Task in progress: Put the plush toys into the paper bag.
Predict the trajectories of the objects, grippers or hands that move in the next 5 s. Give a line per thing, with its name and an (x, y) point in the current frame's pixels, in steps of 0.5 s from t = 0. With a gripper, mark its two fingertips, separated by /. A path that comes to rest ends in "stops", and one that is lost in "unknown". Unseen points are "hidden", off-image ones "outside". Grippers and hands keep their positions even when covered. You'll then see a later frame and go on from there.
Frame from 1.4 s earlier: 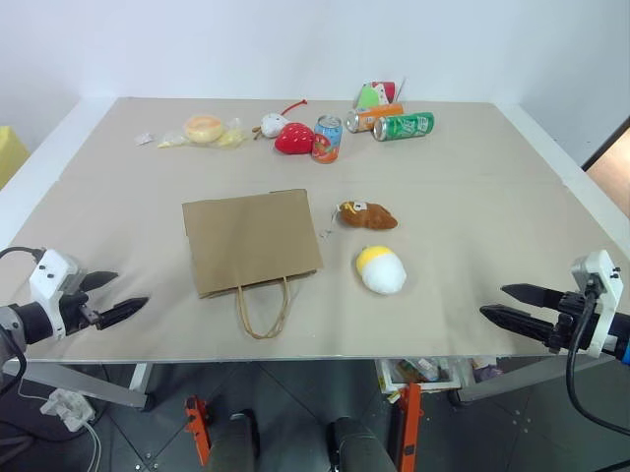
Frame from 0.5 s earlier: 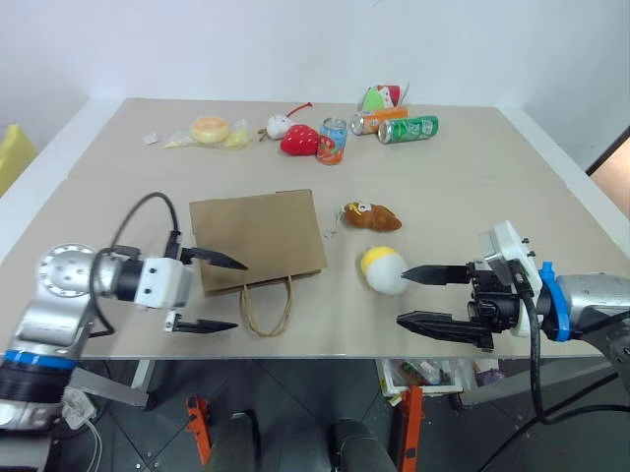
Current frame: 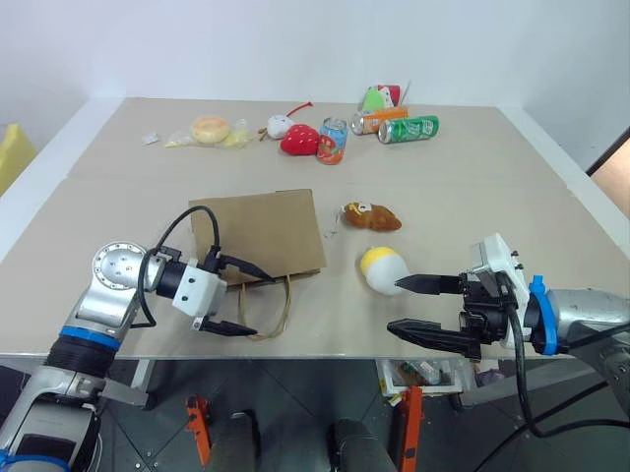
brown paper bag: (253, 243) (253, 243) (253, 243) (253, 243) (264, 239) (271, 231) (274, 227) (275, 226) (278, 218) (282, 220) (268, 238)
left gripper: (276, 281)/(258, 332) (276, 283)/(260, 328) (276, 285)/(263, 323) (274, 293)/(266, 314) (291, 264)/(291, 274) (306, 228)/(309, 233) (314, 204)/(317, 208) (309, 176)/(312, 180) (296, 128)/(300, 132) (317, 149)/(321, 154) (308, 177)/(312, 181)
right gripper: (395, 283)/(386, 326) (397, 283)/(387, 325) (400, 282)/(389, 324) (402, 282)/(390, 324) (388, 248)/(372, 287) (360, 243)/(351, 262) (312, 246)/(309, 250) (295, 248)/(292, 254) (291, 254)/(288, 260) (297, 254)/(294, 260) (324, 231)/(320, 237)

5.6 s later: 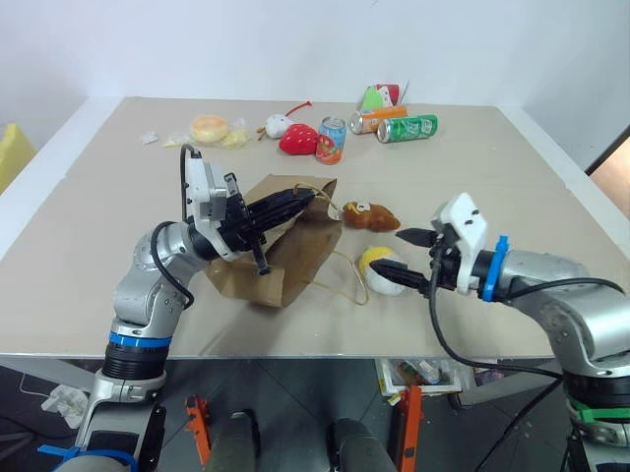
brown paper bag: (275, 242) (278, 245) (274, 245) (267, 245) (268, 247) (268, 248) (267, 249) (266, 249) (268, 247) (266, 250) (265, 253)
white and yellow plush toy: (381, 269) (394, 262) (376, 253) (322, 248) (293, 257) hidden hidden hidden hidden hidden hidden
brown plush toy: (368, 215) (368, 215) (368, 215) (368, 215) (368, 215) (368, 215) (365, 215) (364, 214) (377, 208) (329, 243) (290, 272)
right gripper: (395, 234)/(369, 264) (401, 250)/(378, 276) (383, 241)/(366, 261) (325, 235)/(308, 260) (315, 225)/(302, 245) (394, 198)/(373, 218) (375, 211)/(361, 235) (369, 214)/(360, 228) (385, 209)/(379, 218) (339, 240)/(335, 252) (296, 259)/(291, 277)

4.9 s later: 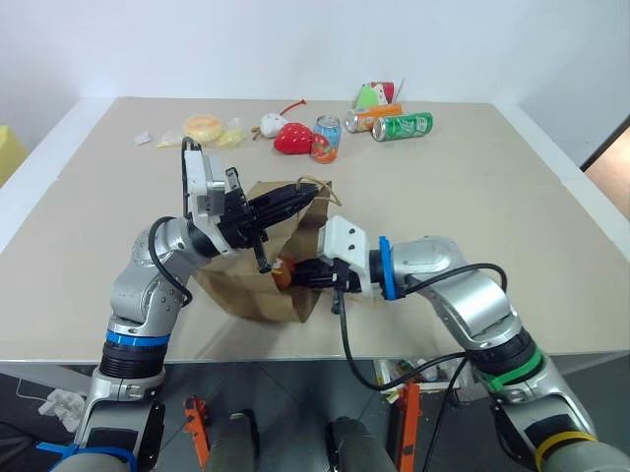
brown paper bag: (265, 253) (265, 255) (267, 256) (278, 249) (276, 250) (275, 250) (289, 243) (299, 244) (291, 242) (282, 237) (237, 267)
brown plush toy: (288, 273) (295, 267) (303, 268) (312, 239) (313, 250) (311, 248) (320, 235) (303, 227) (286, 224) (282, 221) (239, 245)
left gripper: (316, 185)/(320, 190) (316, 186)/(320, 191) (317, 181)/(321, 186) (302, 151)/(306, 155) (306, 154)/(310, 159) (306, 154)/(310, 158) (304, 148)/(308, 152) (294, 141)/(298, 144) (272, 147)/(276, 150) (243, 137)/(258, 146) (221, 115)/(240, 125)
right gripper: (293, 265)/(289, 278) (306, 236)/(297, 270) (370, 222)/(357, 250) (391, 275)/(383, 305) (396, 249)/(384, 281) (386, 254)/(376, 284) (392, 243)/(388, 252) (384, 212)/(381, 218) (363, 207)/(359, 214) (366, 180)/(354, 213) (380, 153)/(361, 199)

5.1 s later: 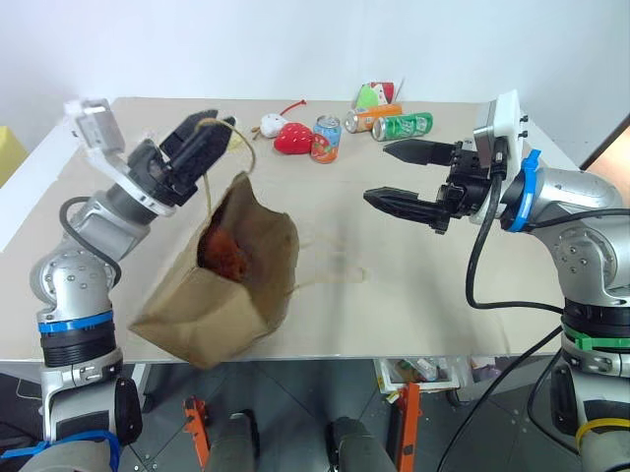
brown paper bag: (222, 279) (215, 282) (238, 279) (248, 284) (270, 292) (270, 292) (270, 292) (272, 291) (273, 290) (292, 291) (305, 260)
white and yellow plush toy: hidden (206, 309) (234, 301) (241, 303) hidden hidden hidden hidden hidden hidden hidden
brown plush toy: (223, 255) (223, 254) (239, 251) hidden hidden hidden hidden hidden hidden hidden hidden
left gripper: (218, 110)/(235, 119) (251, 111)/(270, 131) (293, 132)/(305, 170) (292, 180)/(290, 230) (273, 196)/(266, 249) (266, 256)/(250, 317) (259, 286)/(227, 354) (266, 294)/(237, 358) (269, 286)/(243, 346) (285, 297)/(267, 331) (299, 269)/(287, 297)
right gripper: (383, 148)/(363, 195) (384, 151)/(364, 198) (377, 168)/(360, 214) (373, 182)/(357, 230) (373, 181)/(357, 229) (397, 235)/(391, 286) (390, 257)/(389, 313) (395, 284)/(395, 339) (415, 282)/(410, 334) (419, 276)/(412, 327) (419, 274)/(411, 325)

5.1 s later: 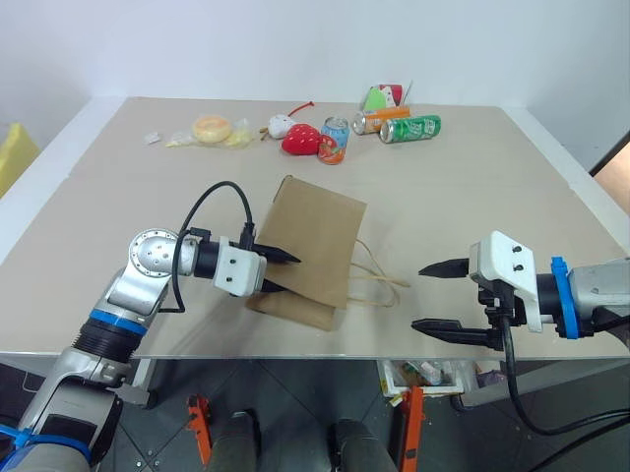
brown paper bag: (307, 252) (304, 249) (304, 249) (303, 249) (302, 249) (303, 248) (303, 246) (303, 245) (303, 245) (306, 239) (321, 217)
left gripper: (301, 262)/(290, 289) (299, 213)/(297, 270) (305, 234)/(295, 293) (338, 236)/(324, 294) (349, 257)/(331, 308) (346, 244)/(331, 292) (343, 229)/(333, 275) (341, 214)/(335, 259) (317, 218)/(312, 263) (302, 215)/(300, 259) (298, 205)/(300, 248)
right gripper: (418, 273)/(411, 324) (414, 271)/(408, 323) (415, 266)/(408, 317) (413, 267)/(404, 317) (411, 267)/(403, 317) (406, 264)/(397, 313) (399, 259)/(389, 308) (393, 254)/(382, 303) (366, 254)/(357, 294) (352, 245)/(347, 268) (364, 213)/(364, 219)

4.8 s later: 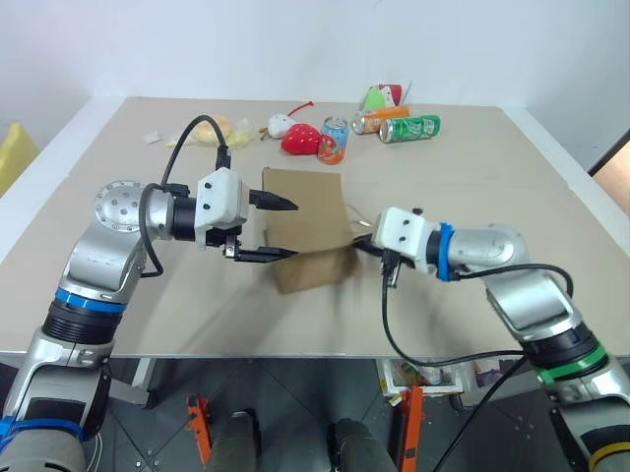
brown paper bag: (309, 229) (340, 198) (292, 238) (293, 208) (320, 204) (304, 227) (303, 233) stops
left gripper: (298, 208)/(299, 253) (297, 200)/(300, 242) (295, 193)/(300, 236) (287, 192)/(293, 235) (289, 188)/(296, 231) (290, 188)/(298, 231) (290, 189)/(301, 232) (292, 193)/(297, 237) (297, 190)/(304, 231) (303, 185)/(314, 223) (291, 188)/(304, 221)
right gripper: (353, 239)/(351, 244) (381, 175)/(384, 182) (334, 217)/(339, 219) (339, 185)/(343, 188) (344, 183)/(347, 187) (316, 196)/(344, 215) (309, 163)/(346, 200) (404, 149)/(411, 186) (410, 170)/(409, 198) (387, 198)/(386, 216) (368, 222)/(367, 231)

